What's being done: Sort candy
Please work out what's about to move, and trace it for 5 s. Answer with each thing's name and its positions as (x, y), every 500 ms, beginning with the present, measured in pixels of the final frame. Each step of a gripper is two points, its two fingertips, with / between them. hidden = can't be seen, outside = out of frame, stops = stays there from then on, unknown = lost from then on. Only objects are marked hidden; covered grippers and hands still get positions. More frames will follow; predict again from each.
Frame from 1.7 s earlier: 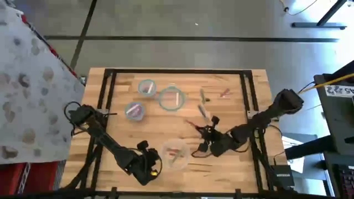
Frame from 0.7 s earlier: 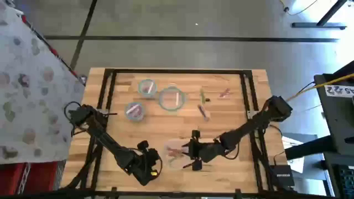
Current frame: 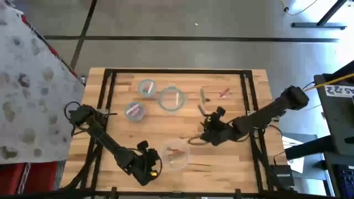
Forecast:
gray wrapped candy: (202, 112) (202, 112) (201, 113) (191, 124) (178, 142) (175, 150) stops
pink wrapped candy: (225, 93) (225, 93) (225, 93) (225, 93) (225, 93) (225, 93) (225, 93) (225, 93) hidden hidden (218, 104)
robot's right gripper: (200, 122)/(204, 116) (203, 119)/(207, 114) (204, 119)/(205, 117) (196, 127)/(196, 127) (185, 147)/(185, 147) (184, 154)/(184, 149) (212, 114)/(217, 109) (217, 100)/(226, 96) (219, 96)/(228, 94) (222, 99)/(224, 99) (219, 107)/(219, 107)

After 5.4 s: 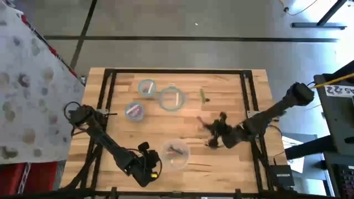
pink wrapped candy: (201, 121) (201, 123) (200, 125) (193, 132) (184, 142) (175, 151) stops
green wrapped candy: (202, 96) (202, 96) (202, 96) (202, 96) (202, 96) (202, 96) (202, 96) (202, 96) (192, 118) (181, 140) (174, 154)
robot's right gripper: (204, 125)/(204, 125) (203, 128)/(205, 125) (206, 128)/(207, 125) (191, 141)/(191, 141) (181, 153)/(181, 148) (198, 112)/(202, 105) (200, 106)/(206, 103) (200, 105)/(203, 104) (201, 116)/(201, 116) (197, 136)/(197, 136) (189, 145)/(189, 145)

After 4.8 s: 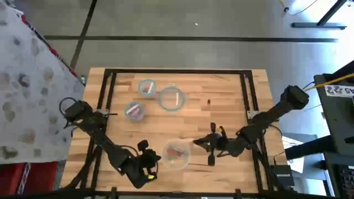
large teal-rimmed lid: (171, 99) (171, 99) (171, 99) (171, 99) (171, 99) (174, 98) (177, 107) (177, 134) (175, 146) (174, 150) (180, 147)
robot's left gripper: (161, 157)/(161, 157) (161, 158)/(161, 158) (161, 158)/(161, 158) (156, 156)/(156, 156) (154, 153)/(154, 153) (154, 155)/(154, 155) (155, 156)/(155, 156) (159, 153)/(159, 153) (161, 156)/(161, 156) (163, 177)/(163, 177) (172, 162)/(172, 162)
robot's right gripper: (193, 142)/(193, 142) (178, 149)/(178, 149) (181, 147)/(181, 143) (181, 123)/(180, 115) (175, 117)/(174, 109) (174, 110)/(174, 108) (182, 113)/(182, 112) (186, 138)/(186, 138) (186, 153)/(186, 153) (186, 161)/(186, 161) (188, 163)/(188, 163)

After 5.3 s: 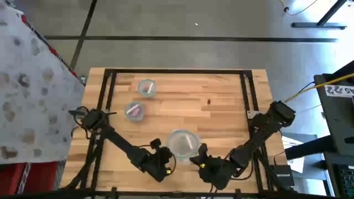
gray wrapped candy: (185, 148) (187, 148) (187, 148) (188, 149) (188, 152) (189, 154) (190, 154) (188, 153) (186, 153) (186, 153) hidden
pink wrapped candy: (183, 149) (185, 149) (185, 149) (186, 150) (187, 153) (188, 155) (188, 155) (187, 154) (186, 155) (186, 155) hidden
green wrapped candy: (183, 152) (184, 152) (185, 153) (185, 154) (186, 156) (187, 157) (188, 158) (186, 157) (184, 157) (185, 157) hidden
large teal-rimmed lid: (184, 144) (186, 148) (186, 149) (187, 150) (187, 154) (188, 156) (188, 155) (185, 155) (183, 154) (183, 153) (180, 149)
large clear plastic container: (184, 149) (185, 150) (186, 151) (186, 152) (187, 154) (188, 156) (188, 156) (186, 155) (184, 155) (183, 154) (181, 151)
robot's left gripper: (172, 154)/(172, 154) (166, 152)/(166, 152) (183, 149)/(183, 149) (185, 147)/(185, 147) (186, 153)/(186, 153) (186, 154)/(186, 154) (186, 153)/(186, 153) (186, 156)/(186, 156) (185, 154)/(185, 154) (185, 158)/(185, 158) (185, 155)/(185, 155)
robot's right gripper: (190, 160)/(190, 160) (194, 164)/(194, 164) (197, 166)/(197, 166) (193, 165)/(193, 165) (195, 169)/(195, 169) (196, 173)/(195, 171) (207, 181)/(206, 176) (199, 166)/(198, 162) (198, 155)/(198, 151) (198, 164)/(198, 160) (190, 152)/(191, 148)

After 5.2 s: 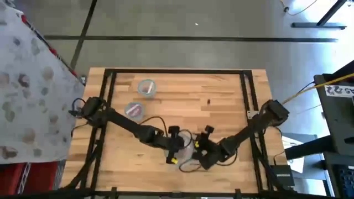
large teal-rimmed lid: (179, 147) (178, 146) (176, 146) (176, 145) (174, 145) (169, 144) (170, 145) (171, 143) (173, 142) stops
large clear plastic container: (180, 149) (178, 148) (177, 148) (176, 147) (174, 146) (170, 145) (170, 145) (171, 144) (173, 143) stops
robot's left gripper: (184, 147)/(184, 147) (181, 146)/(181, 146) (178, 146)/(178, 146) (179, 147)/(179, 147) (173, 143)/(173, 143) (178, 142)/(178, 142) (173, 145)/(173, 145) (174, 141)/(174, 141) (172, 140)/(172, 140) (175, 143)/(175, 143) (176, 143)/(176, 143)
robot's right gripper: (191, 137)/(192, 134) (198, 156)/(199, 152) (187, 150)/(189, 146) (195, 150)/(196, 147) (187, 150)/(189, 146) (182, 149)/(184, 145) (191, 157)/(191, 152) (180, 161)/(180, 160) (182, 143)/(182, 143) (191, 138)/(191, 138) (186, 149)/(186, 149)

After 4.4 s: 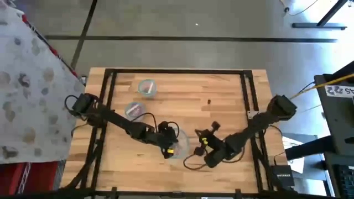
gray wrapped candy: hidden hidden (184, 147) (184, 147) (184, 145) (183, 144) (183, 143) (182, 142) (181, 140) hidden hidden
robot's left gripper: (175, 143)/(175, 143) (176, 143)/(176, 143) (177, 143)/(177, 143) (177, 142)/(177, 142) (176, 142)/(176, 143) (182, 139)/(182, 139) (177, 143)/(177, 143) (177, 142)/(177, 142) (175, 141)/(175, 141) (177, 144)/(177, 144) (182, 139)/(182, 139)
robot's right gripper: (195, 129)/(195, 129) (184, 154)/(184, 154) (198, 134)/(198, 134) (193, 154)/(193, 154) (192, 144)/(192, 144) (199, 139)/(199, 139) (191, 153)/(191, 153) (194, 140)/(194, 140) (185, 153)/(185, 153) (191, 131)/(191, 131) (183, 159)/(183, 159)

